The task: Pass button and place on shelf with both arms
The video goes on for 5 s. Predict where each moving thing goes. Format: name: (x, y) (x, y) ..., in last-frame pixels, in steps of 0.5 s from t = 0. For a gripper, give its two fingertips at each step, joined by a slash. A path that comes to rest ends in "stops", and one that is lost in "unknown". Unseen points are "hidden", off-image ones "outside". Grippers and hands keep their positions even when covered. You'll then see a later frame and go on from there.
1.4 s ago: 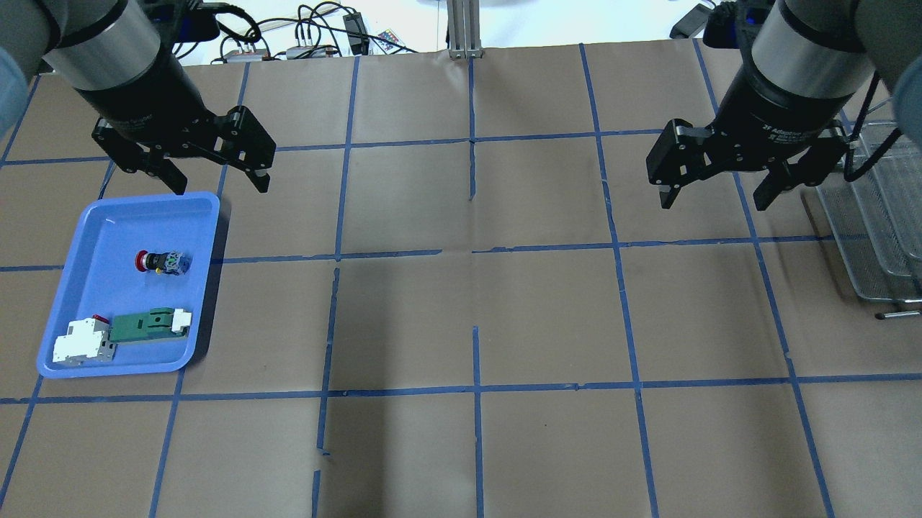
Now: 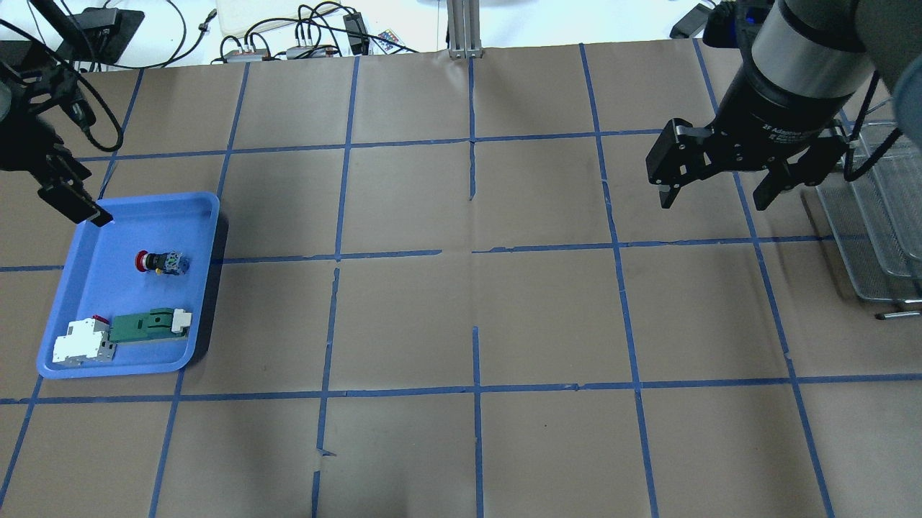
red-capped push button: (161, 262) (161, 262) (161, 262) (162, 260) (165, 253) (167, 246) (206, 223) (350, 180) (467, 156) (547, 148) (590, 159)
robot's left gripper: (88, 180)/(109, 220) (103, 211)/(95, 256) (144, 222)/(128, 265) (155, 239)/(140, 280) (157, 254)/(149, 274) (162, 238)/(155, 257) (241, 198)/(235, 218) (356, 170)/(354, 191) (452, 151)/(451, 174) (528, 147)/(530, 172) (570, 158)/(574, 185)
robot's right gripper: (669, 202)/(757, 203) (669, 202)/(757, 203) (669, 202)/(757, 203) (670, 202)/(757, 203) (670, 202)/(757, 203) (668, 200)/(754, 199) (644, 183)/(714, 162) (643, 166)/(687, 125) (679, 161)/(695, 105) (665, 154)/(665, 88) (641, 180)/(644, 120)

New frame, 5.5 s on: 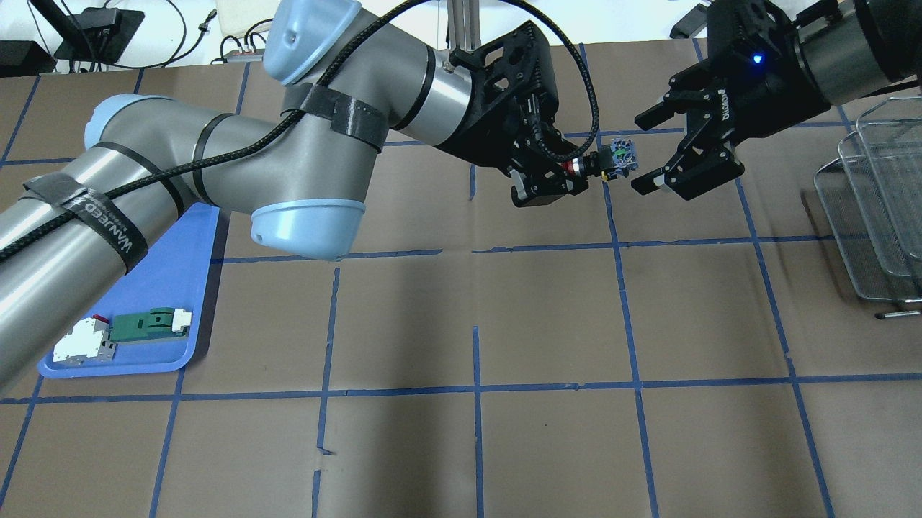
red-capped push button: (604, 161) (606, 162) (607, 162) (608, 161) (608, 162) (605, 168) (603, 173) (618, 169) (641, 164) (663, 160) (763, 144)
robot's left gripper: (578, 160)/(584, 188) (580, 161)/(585, 189) (580, 160)/(585, 189) (581, 158)/(586, 187) (581, 158)/(586, 187) (580, 162)/(585, 191) (578, 166)/(584, 195) (578, 162)/(584, 194) (546, 136)/(564, 203) (463, 146)/(492, 210) (325, 158)/(373, 205)
robot's right gripper: (636, 187)/(640, 129) (632, 193)/(635, 128) (631, 197)/(631, 130) (618, 208)/(615, 141) (612, 208)/(610, 146) (608, 199)/(606, 160) (608, 193)/(607, 162) (613, 194)/(612, 164) (618, 195)/(617, 165) (683, 177)/(681, 146) (821, 149)/(824, 119)

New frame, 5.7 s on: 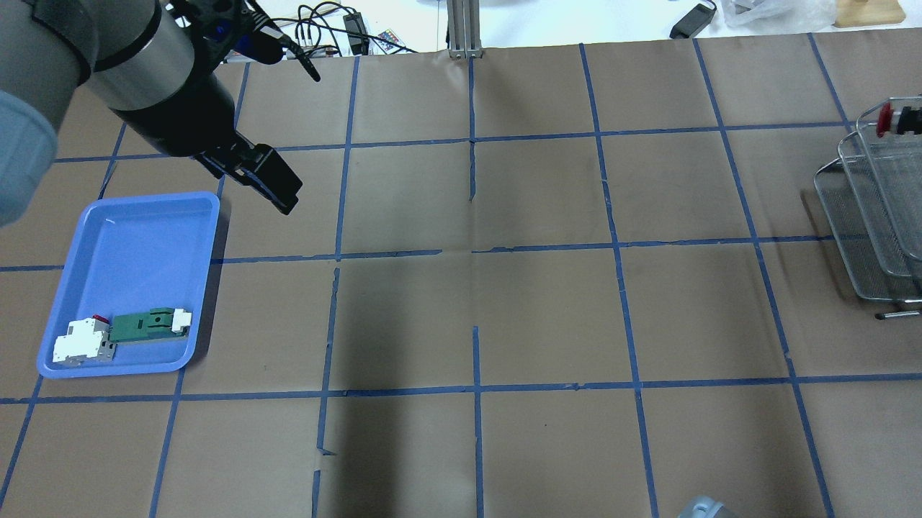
red-capped push button: (908, 121) hidden hidden hidden hidden (921, 178) (921, 176) hidden (921, 176) hidden hidden
robot's left gripper: (214, 180)/(277, 211) (195, 193)/(272, 198) (216, 183)/(293, 173) (223, 186)/(298, 177) (223, 188)/(299, 179) (223, 188)/(299, 179) (224, 186)/(300, 178) (224, 188)/(300, 179) (223, 190)/(298, 181) (217, 185)/(293, 179) (216, 182)/(291, 179)
robot's right gripper: outside outside outside outside outside outside outside (774, 181)/(857, 191) (671, 205)/(757, 208) (644, 226)/(729, 230) (651, 244)/(737, 242)

